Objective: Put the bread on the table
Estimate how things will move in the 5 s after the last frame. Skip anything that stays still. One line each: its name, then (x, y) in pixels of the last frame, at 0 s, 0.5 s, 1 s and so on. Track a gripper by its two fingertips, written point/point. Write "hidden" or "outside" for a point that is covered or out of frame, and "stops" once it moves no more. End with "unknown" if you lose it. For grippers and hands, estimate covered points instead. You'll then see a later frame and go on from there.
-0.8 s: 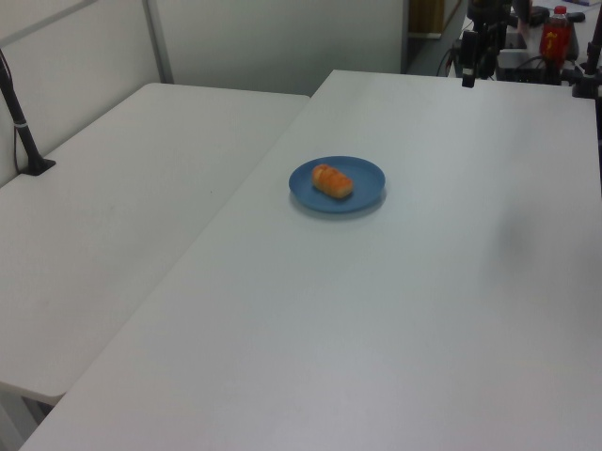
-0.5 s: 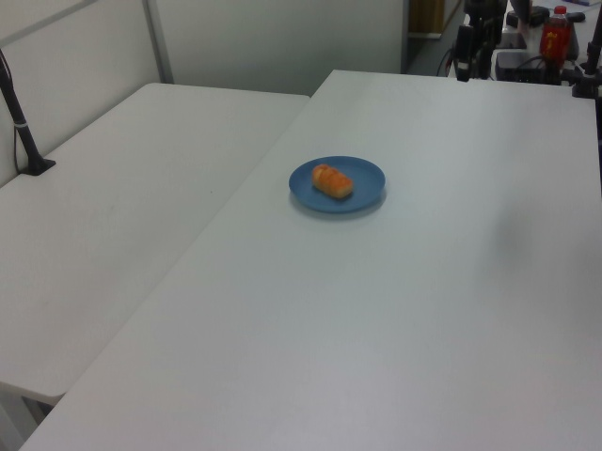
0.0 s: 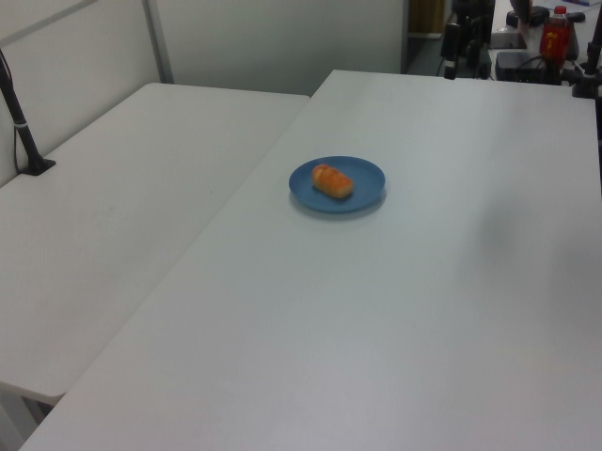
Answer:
orange bread roll: (332, 181) (332, 181) (332, 181) (332, 181) (332, 181) (330, 181) (327, 159) (334, 123) (352, 124) (372, 176) (400, 251)
gripper: (470, 68)/(450, 79) (399, 79)/(377, 88) (355, 134)/(330, 141) (347, 164)/(322, 174) (345, 174)/(319, 184) (336, 183)/(326, 189) (330, 172)/(326, 174) (336, 122)/(333, 123) (356, 123)/(353, 124) (370, 174)/(367, 176) (405, 257)/(403, 261)

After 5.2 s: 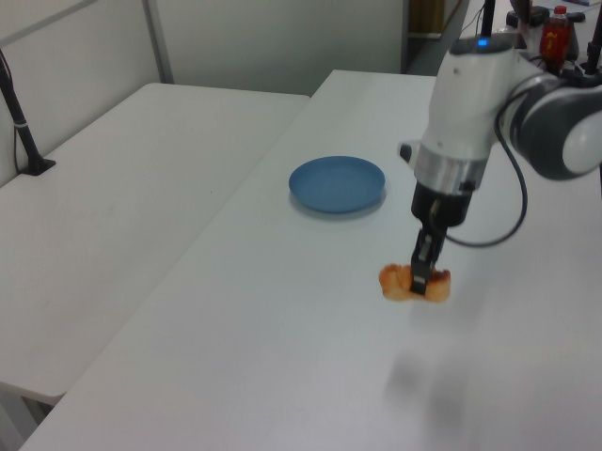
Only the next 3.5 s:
orange bread roll: (415, 283) (442, 345) (461, 376) (469, 381) stops
gripper: (417, 285)/(416, 289) (445, 349)/(443, 354) (467, 384)/(465, 389) (472, 380)/(467, 404) (475, 368)/(466, 412) (461, 323)/(446, 364) (438, 214)/(420, 245) (435, 118)/(417, 141)

